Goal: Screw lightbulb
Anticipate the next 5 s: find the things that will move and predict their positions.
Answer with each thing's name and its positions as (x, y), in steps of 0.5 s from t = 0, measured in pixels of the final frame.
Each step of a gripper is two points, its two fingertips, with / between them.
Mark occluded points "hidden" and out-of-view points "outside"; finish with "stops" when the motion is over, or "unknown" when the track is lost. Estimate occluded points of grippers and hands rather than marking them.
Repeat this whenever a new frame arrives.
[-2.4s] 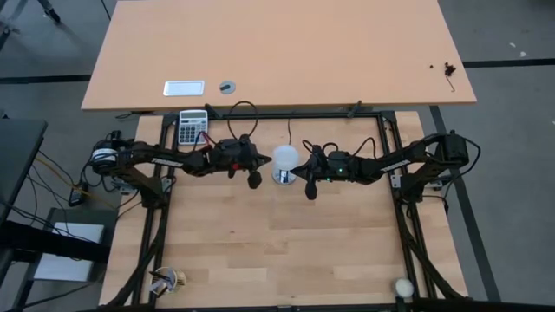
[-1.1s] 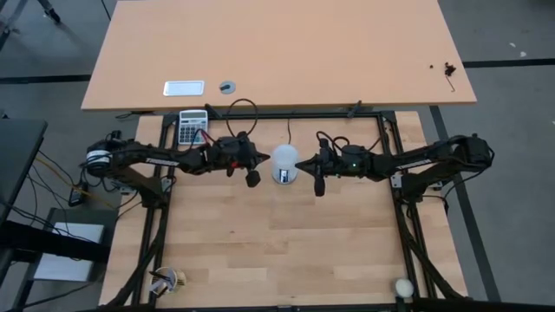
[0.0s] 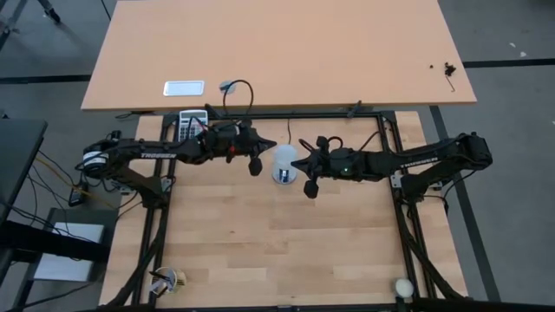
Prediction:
robot's left gripper: (275, 142)/(275, 142) (280, 148)/(280, 148) (283, 150)/(283, 150) (285, 150)/(285, 150) (285, 152)/(285, 152) (285, 152)/(285, 152) (288, 153)/(288, 153) stops
robot's right gripper: (292, 164)/(292, 163) (292, 164)/(292, 163) (291, 161)/(292, 161) (291, 157)/(291, 156) (292, 162)/(292, 162) (296, 169)/(296, 168) (297, 168)/(297, 168) (299, 165)/(299, 165) (301, 155)/(301, 155) (301, 157)/(301, 157) (294, 167)/(294, 167)

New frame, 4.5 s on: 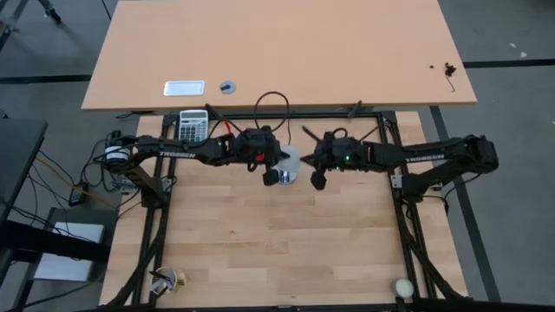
robot's right gripper: (301, 157)/(301, 157) (294, 167)/(294, 167) (299, 153)/(299, 152) (300, 164)/(300, 164) (295, 167)/(295, 167) (300, 152)/(300, 152) (299, 165)/(299, 165) (294, 167)/(294, 166) (305, 148)/(305, 148) (300, 169)/(301, 168) (293, 174)/(293, 174)

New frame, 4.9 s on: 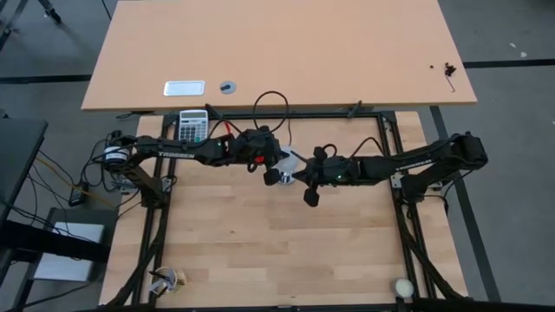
robot's right gripper: (293, 176)/(293, 175) (296, 165)/(296, 165) (304, 150)/(304, 150) (296, 172)/(296, 171) (293, 170)/(293, 169) (298, 164)/(298, 163) (308, 150)/(308, 149) (296, 173)/(296, 173) (297, 167)/(297, 167) (302, 156)/(302, 156) (300, 174)/(300, 173)

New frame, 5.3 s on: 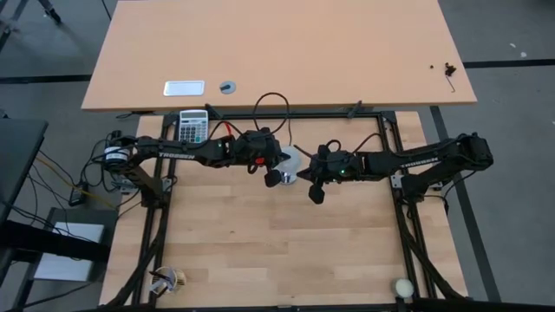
robot's right gripper: (297, 174)/(298, 173) (294, 170)/(295, 169) (303, 156)/(303, 155) (301, 166)/(301, 165) (294, 175)/(294, 174) (294, 167)/(294, 166) (298, 156)/(299, 155) (306, 149)/(306, 149) (300, 163)/(300, 163) (291, 170)/(291, 170) (294, 160)/(295, 160)

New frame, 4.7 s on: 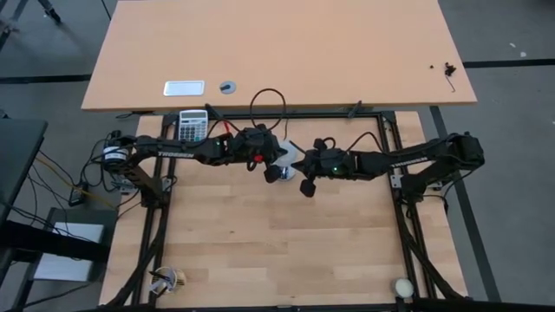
robot's left gripper: (287, 154)/(287, 154) (285, 155)/(285, 155) (285, 157)/(285, 157) (285, 155)/(285, 155) (284, 155)/(284, 155) (284, 156)/(284, 156) (285, 154)/(285, 155) (285, 151)/(286, 154) (281, 148)/(282, 151) (281, 142)/(282, 143) (276, 144)/(277, 145)
robot's right gripper: (292, 165)/(292, 164) (295, 156)/(296, 155) (297, 146)/(298, 145) (289, 170)/(289, 170) (293, 159)/(293, 158) (299, 143)/(299, 143) (296, 158)/(296, 158) (296, 158)/(296, 158) (295, 157)/(295, 156) (288, 163)/(288, 163) (285, 160)/(286, 159)

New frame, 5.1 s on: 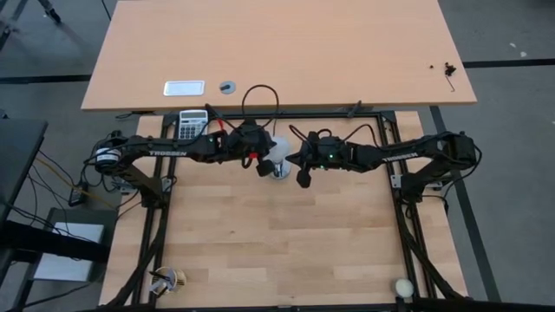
robot's right gripper: (286, 158)/(286, 157) (290, 143)/(291, 142) (289, 159)/(289, 159) (286, 165)/(286, 164) (285, 163)/(285, 162) (288, 153)/(288, 152) (301, 134)/(301, 134) (284, 168)/(284, 168) (283, 160)/(283, 159) (293, 145)/(293, 144) (292, 152)/(292, 151)

